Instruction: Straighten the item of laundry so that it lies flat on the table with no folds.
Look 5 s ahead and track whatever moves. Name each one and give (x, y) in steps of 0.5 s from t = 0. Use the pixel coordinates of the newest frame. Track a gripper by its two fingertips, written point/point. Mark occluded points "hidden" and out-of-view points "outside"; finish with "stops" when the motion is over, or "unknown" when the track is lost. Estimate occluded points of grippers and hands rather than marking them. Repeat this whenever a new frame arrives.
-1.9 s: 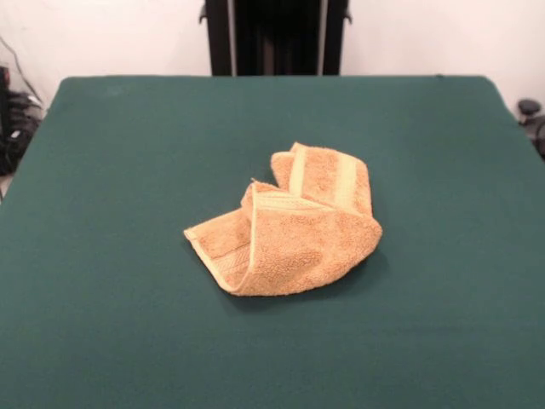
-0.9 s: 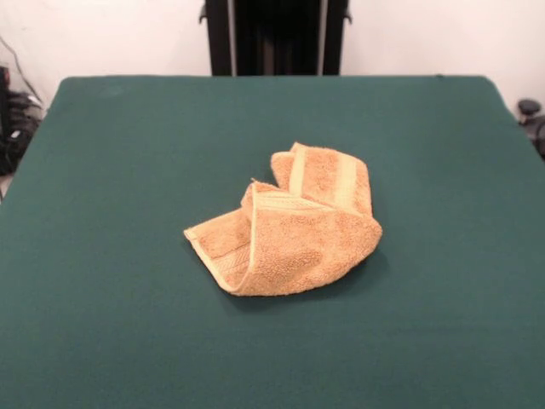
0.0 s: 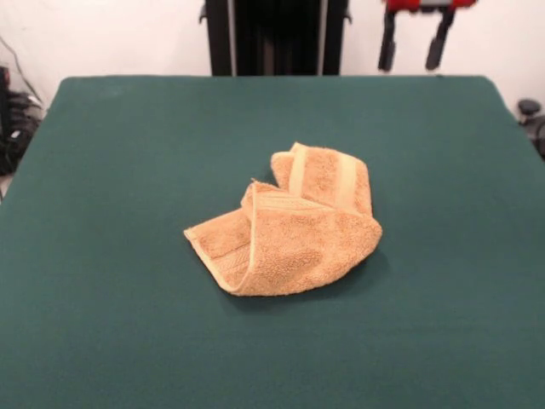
red and black gripper: (385, 69)/(432, 68) (378, 129)/(426, 129) (295, 176)/(347, 178) (198, 173)/(247, 177) (231, 164)/(277, 166) (254, 156)/(298, 156) (269, 154)/(315, 155) (283, 199)/(331, 197) (268, 259)/(316, 258) (262, 277)/(310, 278) (251, 270)/(300, 269)

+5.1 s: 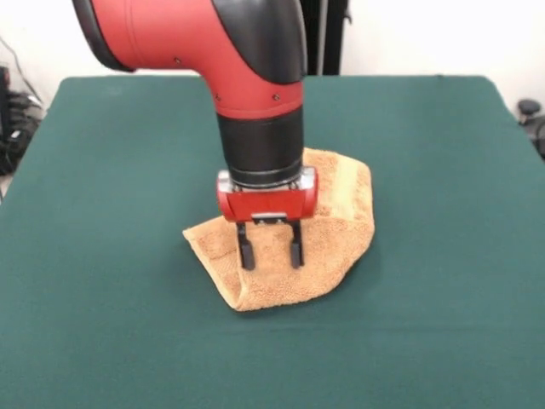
red and black gripper: (249, 268)/(297, 267) (204, 207)/(256, 206) (197, 195)/(251, 194) (195, 193)/(250, 191) (196, 200)/(249, 199) (210, 224)/(260, 223) (235, 247)/(281, 245) (255, 239)/(301, 237) (264, 222)/(313, 220) (269, 215)/(313, 213) (279, 212)/(301, 212)

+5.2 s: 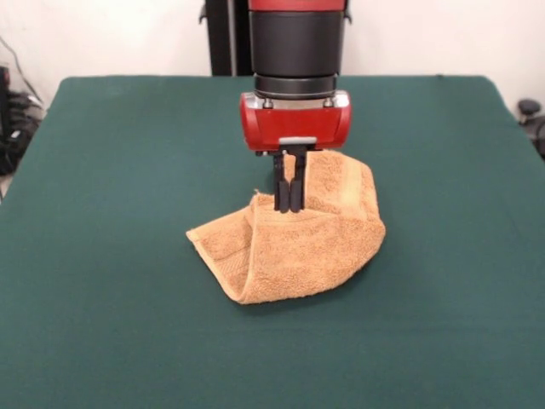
red and black gripper: (283, 211)/(296, 211) (264, 211)/(307, 210) (249, 210)/(301, 208) (242, 209)/(294, 207) (242, 211)/(292, 209) (254, 223)/(300, 221) (259, 234)/(303, 231) (257, 237)/(300, 233) (248, 237)/(292, 234) (230, 236)/(274, 234) (230, 236)/(274, 234)

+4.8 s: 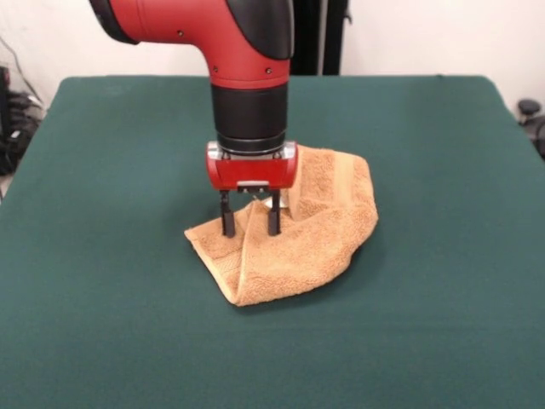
orange towel: (290, 231) (291, 231) (291, 231) (291, 231) (291, 230) (292, 228) (295, 223) (305, 216) (319, 196) (358, 180) (376, 182)
red and black gripper: (229, 236)/(273, 234) (232, 235)/(276, 234) (241, 233)/(267, 232) (246, 231)/(259, 231) (244, 226)/(258, 226) (245, 208)/(259, 208) (256, 189)/(270, 190) (292, 164)/(307, 164) (339, 129)/(354, 130) (385, 105)/(402, 107) (447, 118)/(465, 122)

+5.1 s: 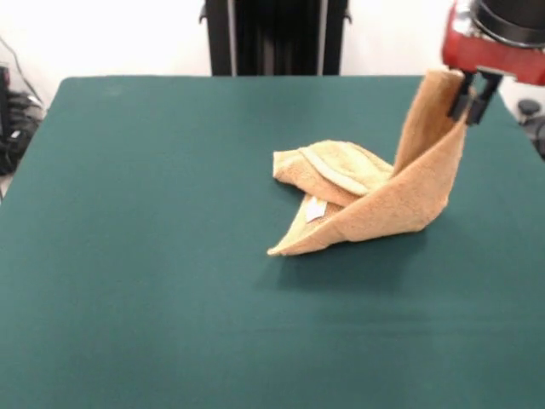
orange towel: (378, 182) (393, 188) (401, 191) (407, 199) (417, 232) (430, 250) (441, 265) (452, 276) stops
red and black gripper: (454, 119)/(472, 124) (494, 146)/(511, 154) (523, 173)/(539, 182) (537, 207)/(543, 216) (542, 267)/(543, 277) outside outside outside outside outside outside

